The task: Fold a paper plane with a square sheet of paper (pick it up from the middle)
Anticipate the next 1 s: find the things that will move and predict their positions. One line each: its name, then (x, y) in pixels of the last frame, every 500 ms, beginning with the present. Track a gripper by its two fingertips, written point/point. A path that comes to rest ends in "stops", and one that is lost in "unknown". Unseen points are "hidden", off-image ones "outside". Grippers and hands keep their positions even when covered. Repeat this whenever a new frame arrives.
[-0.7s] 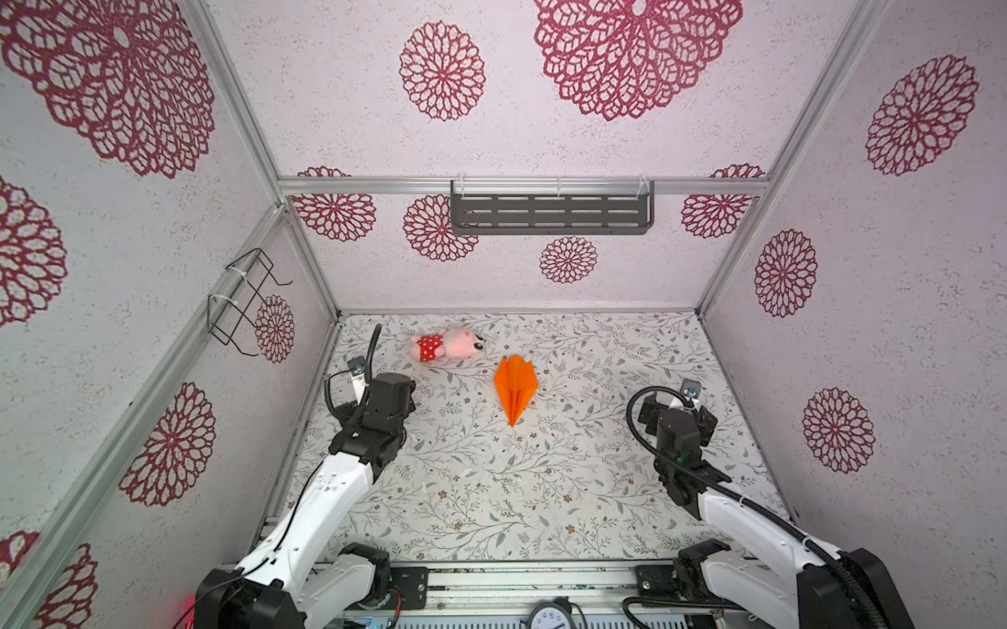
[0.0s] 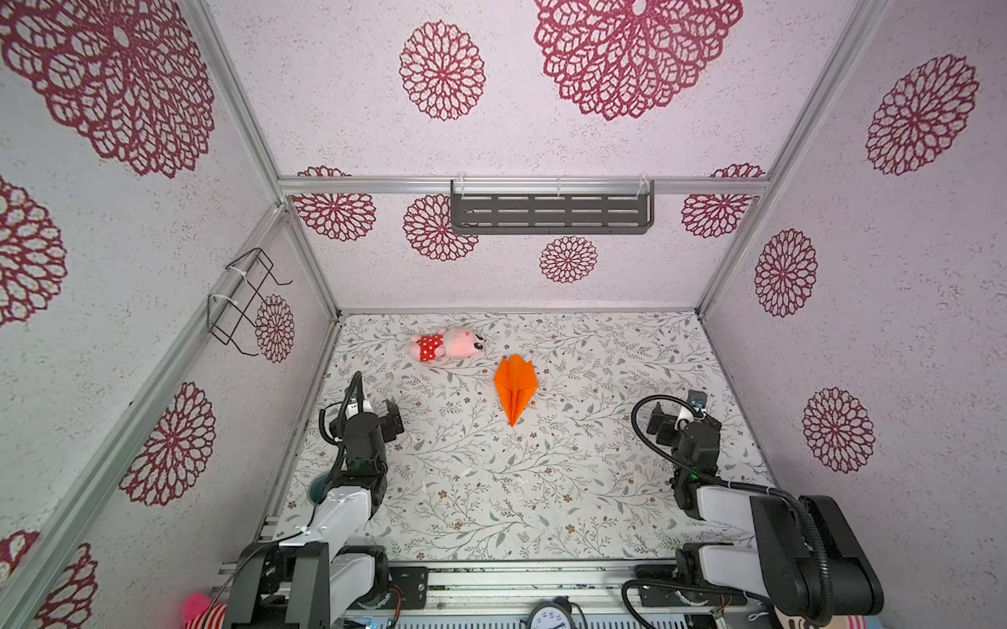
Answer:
robot's left gripper: (345, 414)/(386, 403) (352, 393)/(390, 386) (351, 388)/(389, 380)

